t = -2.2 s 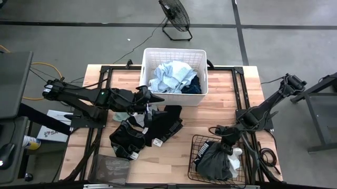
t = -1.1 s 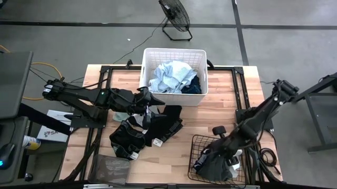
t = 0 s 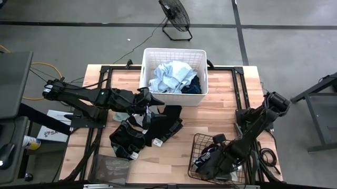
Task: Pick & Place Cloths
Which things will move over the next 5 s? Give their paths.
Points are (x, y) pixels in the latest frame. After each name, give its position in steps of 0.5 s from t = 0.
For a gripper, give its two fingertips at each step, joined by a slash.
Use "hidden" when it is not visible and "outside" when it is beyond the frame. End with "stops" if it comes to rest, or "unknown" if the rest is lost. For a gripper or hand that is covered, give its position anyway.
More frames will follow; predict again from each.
black boxer briefs: (164, 125) (164, 125) (164, 125) (164, 125) (164, 125) (164, 125) (164, 125) (164, 125) (169, 130) (177, 134) (185, 129)
robot's left gripper: (165, 104)/(166, 116) (165, 104)/(166, 116) (165, 104)/(166, 116) (166, 104)/(169, 115) (165, 115)/(169, 126) (163, 122)/(163, 133) (165, 126)/(164, 137) (164, 129)/(164, 134) (166, 136)/(166, 136) (178, 130)/(178, 130) (184, 123)/(184, 123)
robot's right gripper: (221, 156)/(221, 155) (224, 160)/(221, 151) (226, 158)/(224, 147) (228, 149)/(230, 139) (222, 137)/(225, 129) (219, 134)/(223, 126) (219, 133)/(223, 125) (218, 132)/(222, 124) (218, 132)/(222, 124) (217, 131)/(220, 122) (212, 130)/(215, 120)

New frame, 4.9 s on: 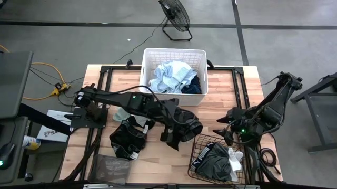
black boxer briefs: (184, 129) (185, 126) (192, 129) (191, 132) (189, 135) (189, 135) (191, 136) (204, 144) (215, 149) (216, 155) (215, 164)
robot's left gripper: (184, 124)/(184, 125) (185, 122)/(185, 122) (191, 123)/(191, 124) (199, 120)/(199, 120) (200, 119)/(200, 119) (199, 119)/(199, 120) (198, 115)/(197, 125) (185, 104)/(182, 122) (177, 103)/(175, 120) (174, 104)/(173, 121) (169, 106)/(168, 122)
robot's right gripper: (214, 130)/(217, 121) (209, 124)/(212, 111) (202, 123)/(204, 111) (191, 134)/(190, 121) (189, 135)/(187, 123) (188, 129)/(188, 129) (189, 129)/(189, 129) (195, 136)/(195, 136) (215, 152)/(215, 151) (219, 159)/(219, 159) (218, 165)/(219, 165)

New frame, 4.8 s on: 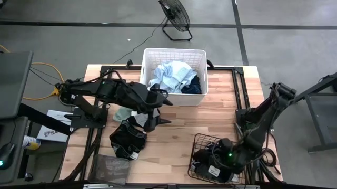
black boxer briefs: (215, 164) (215, 164) (214, 160) (214, 153) (214, 152) (214, 152) (214, 152) stops
black wire basket: (218, 160) (218, 160) (218, 156) (219, 150) stops
gray Puma boxer briefs: (213, 162) (213, 162) (213, 158) (214, 153) stops
robot's left gripper: (172, 105)/(171, 121) (166, 108)/(165, 124) (161, 110)/(159, 125) (160, 108)/(157, 123) (160, 108)/(157, 123) (160, 108)/(157, 123) (156, 108)/(154, 123) (155, 108)/(153, 124) (155, 108)/(153, 124) (155, 108)/(153, 124) (148, 106)/(149, 121)
robot's right gripper: (219, 164)/(220, 164) (218, 166)/(218, 166) (217, 162)/(218, 162) (217, 150)/(225, 150) (219, 148)/(226, 148) (224, 148)/(224, 148) (227, 147)/(227, 147) (215, 149)/(215, 149) (212, 143)/(212, 143) (212, 140)/(212, 140) (211, 135)/(214, 133)

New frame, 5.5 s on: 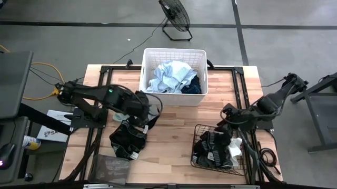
black sports bra: (127, 140) (127, 140) (127, 140) (127, 140) (128, 141) (129, 142) (133, 144) (150, 140) (171, 131) (184, 122) (187, 116)
robot's left gripper: (137, 103)/(145, 114) (127, 122)/(137, 129) (125, 135)/(136, 139) (123, 134)/(134, 139) (126, 137)/(136, 142) (128, 140)/(134, 143) (132, 143)/(133, 143) (150, 139)/(150, 139) (171, 127)/(171, 127) (185, 117)/(185, 118) (187, 110)/(187, 110)
robot's right gripper: (215, 130)/(217, 126) (218, 127)/(219, 122) (219, 128)/(220, 123) (219, 128)/(219, 123) (218, 126)/(219, 121) (217, 125)/(218, 120) (218, 125)/(218, 120) (218, 127)/(219, 121) (215, 128)/(215, 122) (203, 131)/(202, 123) (201, 122)/(201, 108)

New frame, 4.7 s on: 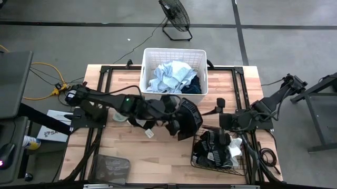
black sports bra: (187, 119) (187, 114) (187, 118) (190, 122) (195, 122) (205, 119) (215, 131) (218, 139) (220, 146) (220, 150) (219, 150)
robot's left gripper: (186, 115)/(186, 115) (191, 109)/(192, 109) (196, 110)/(197, 111) (197, 110)/(197, 111) (196, 110)/(197, 112) (198, 105)/(199, 116) (188, 101)/(190, 113) (180, 104)/(182, 115) (179, 109)/(180, 120) (173, 110)/(175, 122) (171, 110)/(171, 121)
robot's right gripper: (202, 126)/(201, 116) (197, 118)/(199, 102) (186, 126)/(186, 111) (186, 127)/(186, 120) (195, 122)/(195, 121) (202, 120)/(202, 119) (214, 130)/(214, 129) (226, 141)/(226, 141) (220, 148)/(220, 148) (215, 150)/(216, 150) (210, 148)/(210, 148)

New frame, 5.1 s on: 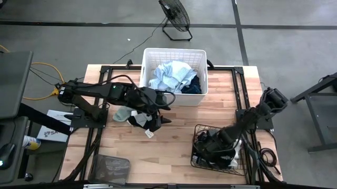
robot's left gripper: (170, 110)/(171, 122) (168, 110)/(169, 122) (168, 110)/(169, 122) (168, 110)/(169, 122) (168, 110)/(169, 122) (168, 110)/(169, 122) (168, 110)/(169, 122) (168, 109)/(170, 120) (168, 109)/(170, 119) (153, 102)/(159, 111) (152, 102)/(159, 110)
robot's right gripper: (209, 148)/(210, 148) (209, 147)/(212, 146) (210, 145)/(217, 144) (220, 145)/(223, 145) (218, 149)/(218, 149) (220, 152)/(220, 152) (220, 152)/(220, 152) (222, 147)/(222, 147) (227, 148)/(227, 147) (229, 140)/(230, 138) (228, 148)/(229, 145)

